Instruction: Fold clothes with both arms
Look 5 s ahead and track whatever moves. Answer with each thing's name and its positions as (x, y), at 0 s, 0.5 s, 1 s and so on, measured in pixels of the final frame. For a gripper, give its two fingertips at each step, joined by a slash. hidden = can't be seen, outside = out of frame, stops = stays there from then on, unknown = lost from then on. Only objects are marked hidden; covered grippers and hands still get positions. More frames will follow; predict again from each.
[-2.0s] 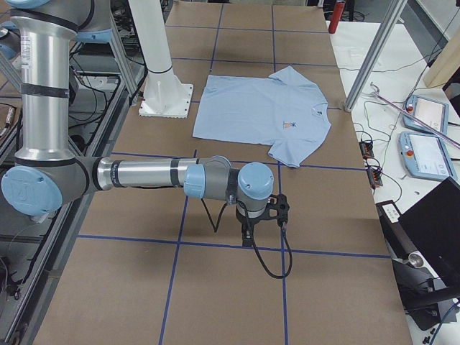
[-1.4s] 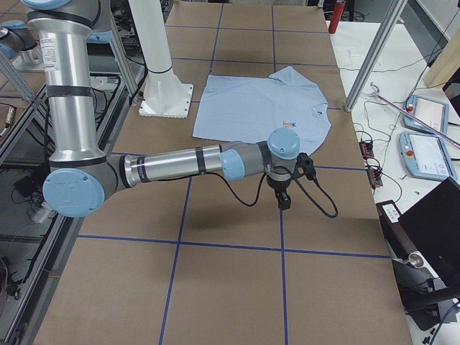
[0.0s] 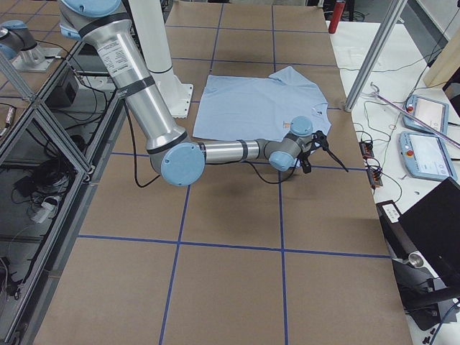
robot's left gripper: outside outside outside outside/(282, 1) outside/(282, 1) outside/(282, 1) outside/(282, 1) outside/(283, 1) outside/(284, 0) (288, 7)/(286, 12) (284, 35)/(285, 40)
robot's right gripper: (298, 155)/(305, 170) (294, 155)/(300, 170) (292, 157)/(297, 169) (293, 159)/(295, 165) (294, 159)/(296, 163) (295, 150)/(295, 150) (294, 116)/(294, 116) (300, 105)/(301, 110) (302, 103)/(305, 116) (305, 107)/(308, 121) (297, 105)/(299, 120)

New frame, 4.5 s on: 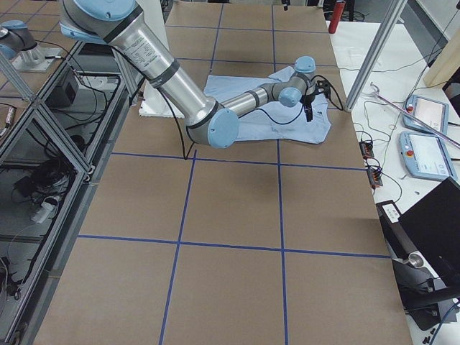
robot's left gripper: (288, 5)/(286, 10) (284, 33)/(285, 38) (283, 51)/(286, 57) (289, 58)/(293, 65) (289, 63)/(293, 69) (289, 64)/(292, 70) (289, 64)/(292, 70) (289, 65)/(292, 70) (291, 68)/(292, 69) (293, 68)/(294, 68) (298, 84)/(298, 84)
robot's right gripper: (306, 107)/(308, 121) (298, 105)/(300, 120) (280, 114)/(285, 129) (274, 119)/(281, 134) stops

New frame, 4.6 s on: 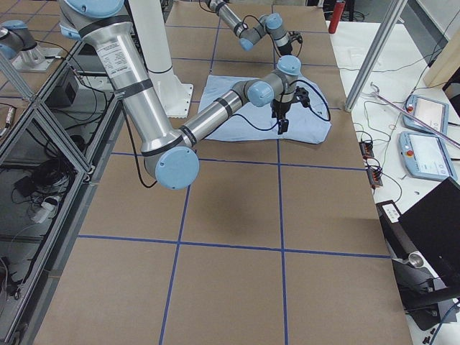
robot's left gripper: (294, 69)/(294, 70) (299, 86)/(299, 86) (301, 90)/(302, 90) (299, 93)/(300, 94) (298, 88)/(302, 93) (287, 76)/(290, 83) (272, 55)/(272, 62) (269, 51)/(269, 57) stops
robot's right gripper: (274, 118)/(280, 133) (273, 119)/(279, 134) (274, 120)/(279, 135) (274, 120)/(279, 136) (274, 120)/(280, 135) (268, 112)/(271, 127) (235, 111)/(235, 125) (209, 118)/(206, 132) (202, 126)/(200, 140) stops

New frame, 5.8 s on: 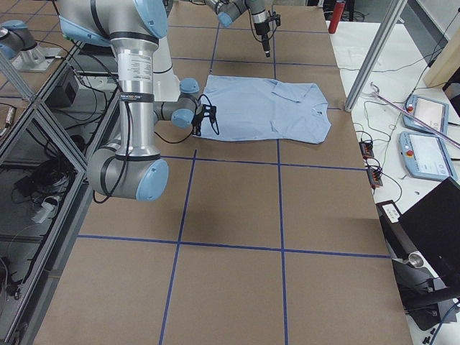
light blue T-shirt: (263, 110) (263, 110) (263, 110) (263, 110) (263, 110) (263, 110) (263, 110) (263, 110) (263, 110) (260, 109) (251, 107)
robot's left gripper: (269, 51)/(269, 57) (269, 51)/(269, 57) (266, 51)/(267, 57) (241, 57)/(243, 62) (216, 67)/(220, 74) (210, 71)/(213, 78) (209, 72)/(213, 79) (210, 74)/(213, 80) (211, 77)/(212, 78) (210, 75)/(210, 75) (199, 68)/(199, 69)

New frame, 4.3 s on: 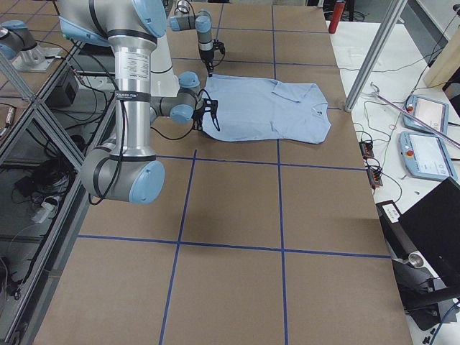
light blue T-shirt: (263, 110) (255, 107) (243, 106) (243, 106) (249, 107) (257, 107) (262, 107) (266, 106) (270, 106) stops
robot's left gripper: (211, 77)/(211, 77) (204, 71)/(204, 71) (191, 65)/(191, 65) (191, 63)/(191, 63) (210, 58)/(211, 58) (229, 53)/(229, 54) (254, 54)/(254, 54) (267, 53)/(267, 53) (277, 58)/(277, 58) (283, 64)/(283, 64) (284, 65)/(285, 65)
robot's right gripper: (201, 130)/(201, 130) (197, 130)/(197, 130) (184, 126)/(184, 126) (181, 122)/(181, 122) (205, 121)/(205, 121) (238, 119)/(238, 119) (267, 115)/(267, 115) (288, 113)/(288, 113) (297, 115)/(297, 115) (298, 120)/(298, 120) (297, 119)/(297, 119)

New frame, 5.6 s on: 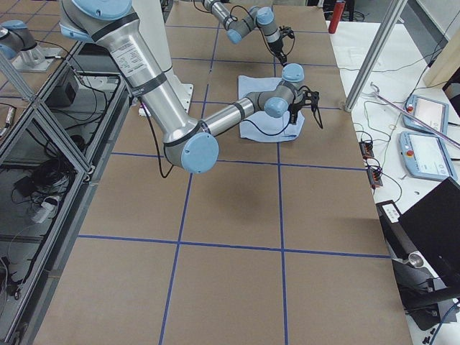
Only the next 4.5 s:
light blue T-shirt: (270, 109) (270, 109) (270, 109) (270, 109) (270, 109) (264, 112) (249, 120) (235, 123) (221, 127) (216, 128)
robot's left gripper: (284, 65)/(285, 66) (281, 61)/(287, 68) (281, 60)/(287, 67) (281, 60)/(287, 67) (281, 60)/(287, 67) (281, 61)/(287, 67) (280, 60)/(287, 67) (277, 63)/(282, 69) (266, 67)/(271, 73) (240, 77)/(247, 83)
robot's right gripper: (294, 121)/(294, 123) (291, 112)/(289, 126) (259, 120)/(258, 135) (249, 127)/(248, 140) (245, 132)/(245, 137) (243, 135)/(243, 135) (213, 137)/(213, 137) (171, 134)/(171, 136) (180, 122)/(179, 133) (211, 109)/(209, 127)

